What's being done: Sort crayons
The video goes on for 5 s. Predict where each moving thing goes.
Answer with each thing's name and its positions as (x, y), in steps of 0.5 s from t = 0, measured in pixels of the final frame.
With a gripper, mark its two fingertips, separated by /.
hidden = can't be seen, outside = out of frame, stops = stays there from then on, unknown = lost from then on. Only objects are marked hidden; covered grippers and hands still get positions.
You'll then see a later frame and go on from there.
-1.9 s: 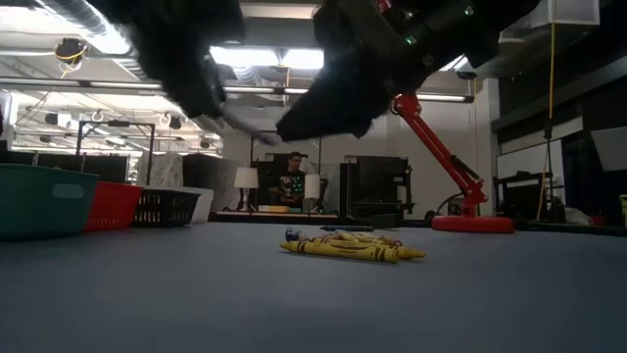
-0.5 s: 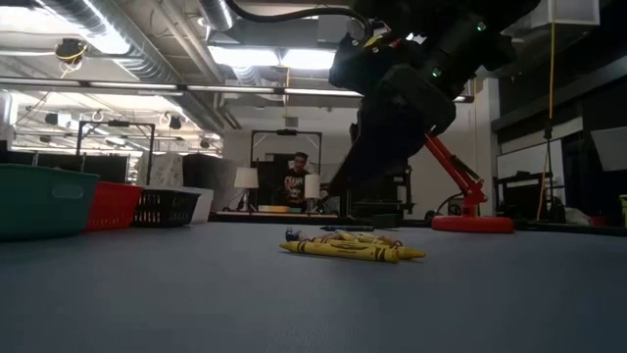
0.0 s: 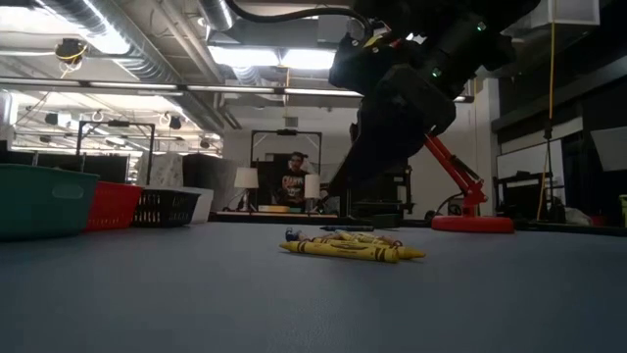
brown crayon: (388, 241) (388, 241) (388, 241) (400, 242) (415, 242) (390, 212) (338, 161) (286, 110) (249, 60) hidden hidden
robot's left gripper: outside outside outside outside outside outside outside (97, 70)/(83, 55) (184, 57)/(179, 48) (236, 12)/(234, 2) (238, 2)/outside
robot's right gripper: (332, 194)/(331, 195) (329, 193)/(330, 191) (372, 222)/(380, 221) (382, 240)/(392, 237) (398, 254)/(406, 251) (402, 252)/(403, 252) (366, 209)/(366, 209) (256, 102)/(257, 103) (202, 1)/(203, 3) outside outside

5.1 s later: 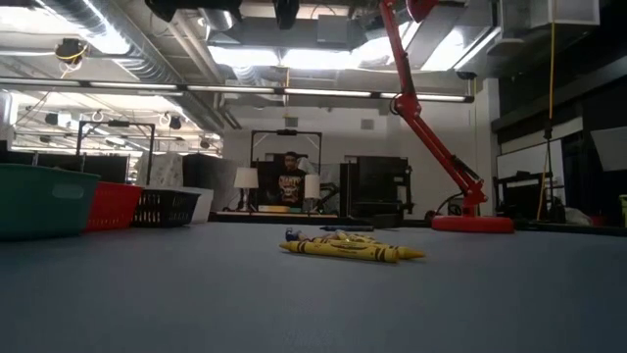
yellow crayon: (340, 251) (340, 251) (340, 251) (340, 251) (340, 251) (340, 251) (344, 249) (335, 246) (279, 194) (225, 141) (189, 98)
robot's left gripper: (238, 1)/(238, 0) (197, 49)/(196, 48) (67, 154)/(66, 154) (3, 161)/(1, 161) (18, 159)/(2, 161) (20, 160)/(3, 161) (60, 154)/(48, 157) (100, 142)/(91, 142) (130, 126)/(122, 125) (154, 87)/(139, 81) (158, 72)/(142, 63)
robot's right gripper: outside (209, 11)/(215, 34) (293, 140)/(298, 154) (306, 219)/(313, 226) (316, 226)/(322, 226) (326, 254)/(333, 250) (329, 261)/(336, 255) (330, 257)/(331, 257) (307, 236)/(308, 236) (214, 140)/(216, 141) (174, 91)/(177, 93)

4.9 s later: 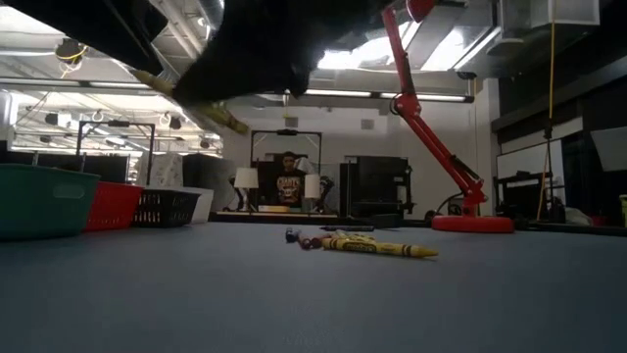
yellow crayon: (190, 101) (186, 91) (184, 85) (181, 89) (172, 116) (153, 149) (103, 157) hidden hidden hidden hidden
robot's left gripper: (158, 72)/(143, 64) (156, 72)/(140, 63) (153, 71)/(144, 66) (148, 72)/(146, 71) (133, 114)/(132, 114) (138, 137)/(138, 138) (74, 140)/(74, 141) (69, 140)/(68, 144) (75, 144)/(74, 148) stops
robot's right gripper: (182, 101)/(184, 102) (171, 84)/(174, 86) (164, 72)/(167, 75) (160, 70)/(163, 73) (173, 95)/(190, 109) (229, 158)/(243, 164) (231, 160)/(244, 165) (260, 182)/(270, 185) (346, 228)/(358, 226) (390, 240)/(400, 235) (396, 241)/(405, 236)

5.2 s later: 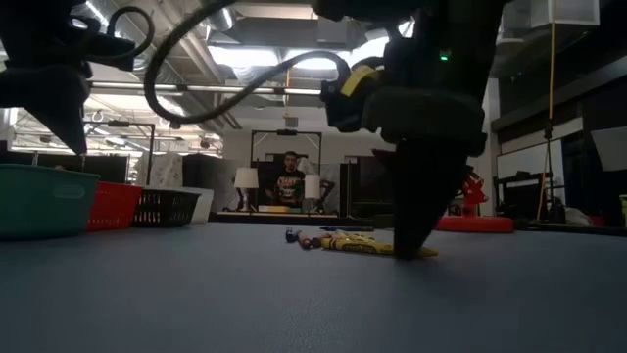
yellow crayon: (379, 249) (363, 246) (347, 244) (300, 224) (227, 181) (191, 149) (170, 129) (162, 119) stops
robot's left gripper: (80, 146)/(79, 151) (111, 147)/(111, 150) (171, 126)/(168, 126) (159, 116)/(151, 111) (141, 107)/(130, 99) (147, 102)/(137, 94) (157, 103)/(148, 96) (155, 103)/(146, 96) (164, 93)/(156, 85) (140, 109)/(130, 102) (137, 107)/(132, 104)
robot's right gripper: (408, 267)/(414, 258) (411, 266)/(412, 264) (390, 258)/(390, 258) (335, 241)/(335, 240) (261, 201)/(261, 201) (218, 167)/(220, 167) (197, 149)/(198, 149) (191, 141)/(193, 141) stops

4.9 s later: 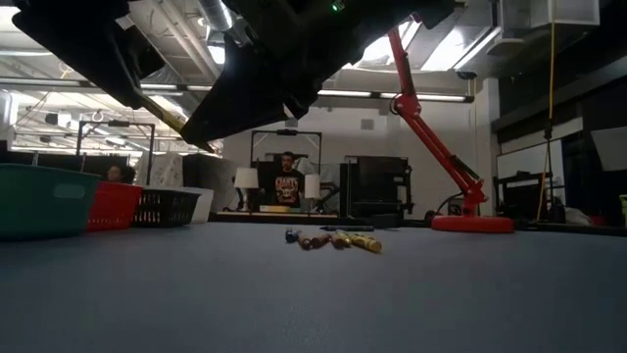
yellow crayon: (163, 116) (160, 129) (159, 145) (149, 142) (74, 149) hidden hidden hidden hidden hidden hidden
yellow crayon: (341, 239) (341, 239) (341, 239) (341, 239) (341, 239) (341, 239) (341, 239) (341, 239) (335, 239) (329, 239) (327, 239)
robot's left gripper: (138, 108)/(131, 103) (136, 106)/(134, 105) (127, 132)/(126, 132) (130, 128)/(130, 129) (45, 131)/(45, 132) (35, 147)/(35, 148) (40, 155)/(41, 158) (44, 156)/(45, 159) (44, 156)/(46, 159) (71, 155)/(74, 156) (114, 143)/(115, 142)
robot's right gripper: (190, 138)/(192, 139) (189, 138)/(193, 139) (222, 177)/(233, 176) (275, 216)/(283, 213) (279, 201)/(287, 197) (350, 161)/(353, 153) (386, 192)/(391, 183) (355, 227)/(365, 224) (365, 242)/(377, 238) (356, 244)/(368, 242) (363, 243)/(366, 242)

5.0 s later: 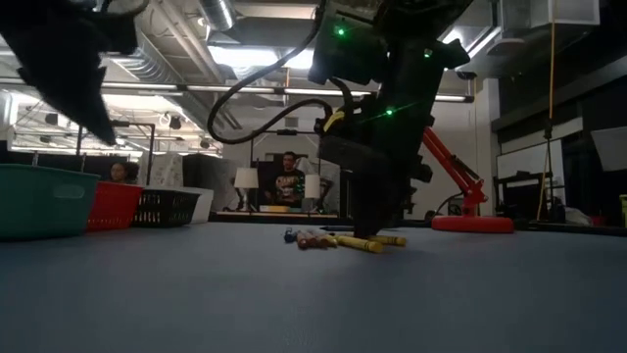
yellow crayon: (370, 239) (368, 239) (275, 177) (230, 140) (211, 110) (207, 99) (205, 99) (181, 103) (129, 114) hidden hidden
yellow crayon: (327, 239) (329, 239) (315, 239) (308, 239) stops
brown crayon: (315, 240) (313, 240) (295, 240) (286, 240) stops
brown crayon: (302, 240) (297, 240) (269, 240) (257, 240) stops
blue crayon: (291, 235) (283, 235) (266, 234) (260, 233) stops
robot's left gripper: (109, 145)/(111, 144) (165, 103)/(161, 99) (171, 85)/(165, 79) (176, 80)/(170, 73) (180, 75)/(175, 68) (181, 74)/(176, 68) (179, 71)/(178, 70) (165, 80)/(164, 79) (120, 81)/(120, 80) (74, 118)/(74, 117) (69, 119)/(70, 119)
robot's right gripper: (362, 243)/(367, 242) (362, 242)/(363, 241) (278, 187)/(279, 187) (218, 131)/(219, 132) (192, 93)/(193, 94) (186, 80)/(187, 82) (186, 81)/(188, 83) (213, 124)/(222, 132) (282, 188)/(290, 193) (288, 192)/(295, 196) (301, 199)/(308, 199)

